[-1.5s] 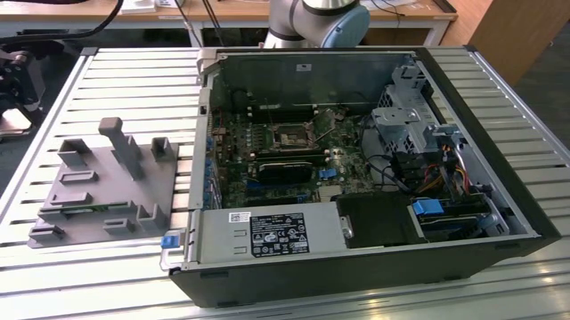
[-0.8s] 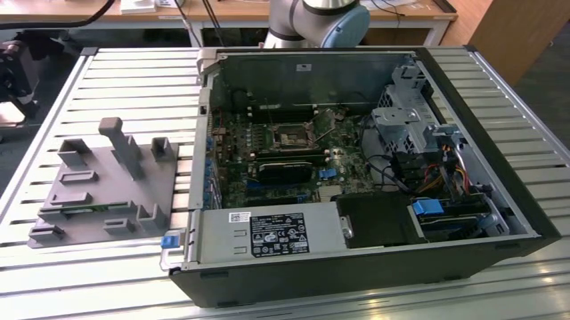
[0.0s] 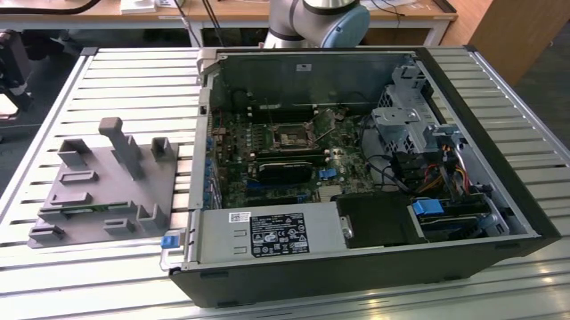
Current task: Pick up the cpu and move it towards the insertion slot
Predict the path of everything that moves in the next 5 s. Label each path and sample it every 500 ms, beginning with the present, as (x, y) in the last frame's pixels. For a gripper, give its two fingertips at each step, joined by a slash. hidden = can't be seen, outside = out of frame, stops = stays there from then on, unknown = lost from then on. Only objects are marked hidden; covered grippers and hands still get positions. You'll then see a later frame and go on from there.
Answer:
square silver cpu chip: (1, 108) (1, 104) (0, 100) (0, 97) (0, 93) (2, 91) (6, 91) (9, 90) (13, 90) (16, 90) (19, 90)
gripper: (22, 106)/outside (18, 100)/outside (13, 95)/outside (9, 89)/outside (12, 88)/outside (16, 88)/outside (23, 88)/outside (30, 88)/outside (37, 87)/outside (41, 87)/(1, 89) (43, 87)/(4, 89)

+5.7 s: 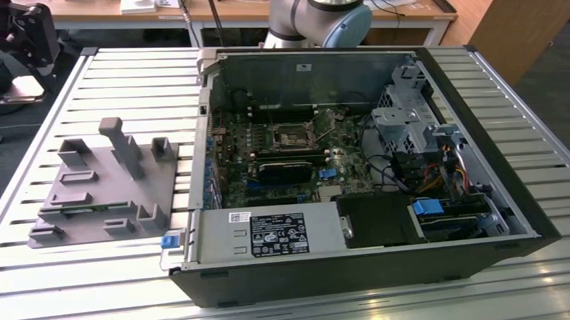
square silver cpu chip: (23, 89) (27, 89) (30, 89) (34, 89) (38, 88) (42, 88) (46, 88) (50, 88) (54, 88) (57, 88) (61, 88)
gripper: (48, 87)/(8, 89) (50, 87)/(11, 89) (53, 87)/(14, 89) (58, 87)/(18, 89) (62, 87)/(23, 88) (66, 87)/(27, 88) (69, 86)/(31, 88) (73, 86)/(35, 88) (76, 86)/(38, 88) (80, 86)/(41, 88) (82, 86)/(44, 88)

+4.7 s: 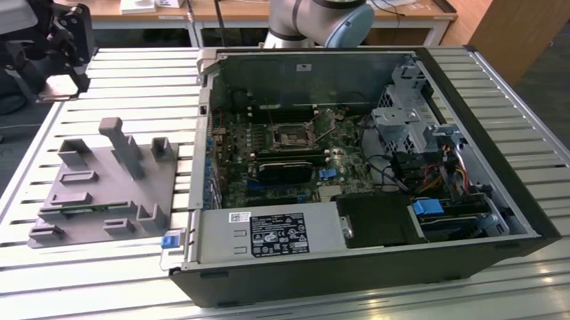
square silver cpu chip: (59, 88) (62, 87) (65, 87) (67, 87) (69, 87) (71, 87) (74, 87) (76, 87) (78, 87) (81, 87) (84, 86)
gripper: (81, 86)/(42, 88) (84, 86)/(45, 88) (86, 86)/(48, 88) (89, 86)/(51, 88) (91, 86)/(53, 88) (93, 86)/(55, 88) (96, 86)/(58, 87) (98, 86)/(60, 87) (101, 86)/(63, 87) (103, 86)/(65, 87) (106, 85)/(68, 87)

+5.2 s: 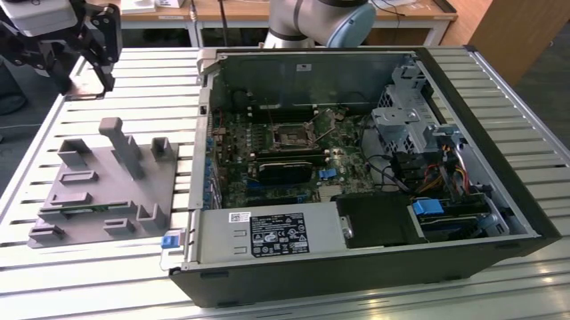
square silver cpu chip: (85, 86) (87, 86) (89, 86) (92, 86) (94, 86) (97, 86) (100, 86) (103, 86) (105, 85) (109, 85) (112, 85)
gripper: (107, 85)/(69, 87) (109, 85)/(71, 87) (111, 85)/(74, 87) (114, 85)/(76, 87) (116, 85)/(79, 87) (119, 85)/(82, 87) (122, 85)/(84, 87) (124, 85)/(87, 87) (127, 85)/(90, 86) (130, 85)/(93, 86) (133, 85)/(96, 86)

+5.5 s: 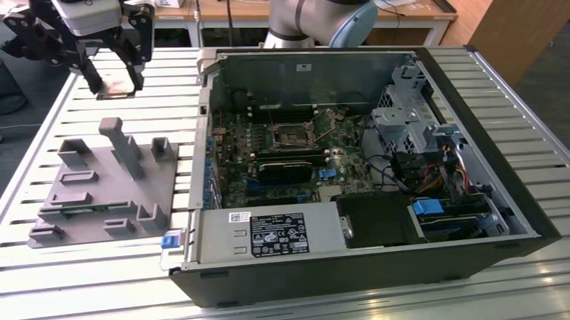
square silver cpu chip: (116, 85) (121, 85) (125, 85) (130, 85) (133, 85) (136, 85) (140, 85) (143, 84) (146, 84) (149, 84) (152, 84)
gripper: (137, 85)/(100, 86) (142, 84)/(106, 86) (147, 84)/(110, 86) (150, 84)/(114, 86) (154, 84)/(118, 86) (157, 84)/(121, 86) (160, 84)/(124, 85) (163, 84)/(127, 85) (166, 84)/(130, 85) (169, 84)/(133, 85) (172, 84)/(136, 85)

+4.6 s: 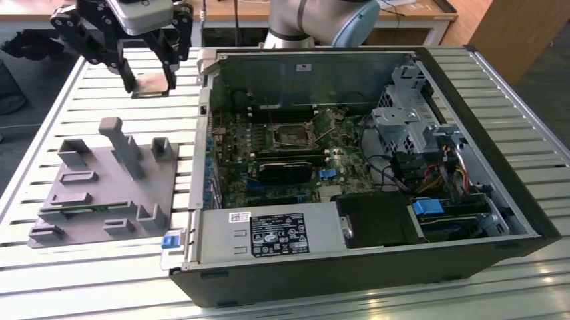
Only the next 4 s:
square silver cpu chip: (150, 84) (152, 84) (155, 84) (158, 84) (160, 84) (163, 84) (167, 84) (169, 84) (172, 84)
gripper: (170, 84)/(134, 85) (172, 84)/(137, 85) (175, 84)/(139, 85) (177, 83)/(142, 85) (179, 83)/(144, 85) (182, 83)/(146, 85) (186, 83)/(151, 85) (188, 83)/(153, 85) (190, 83)/(155, 85)

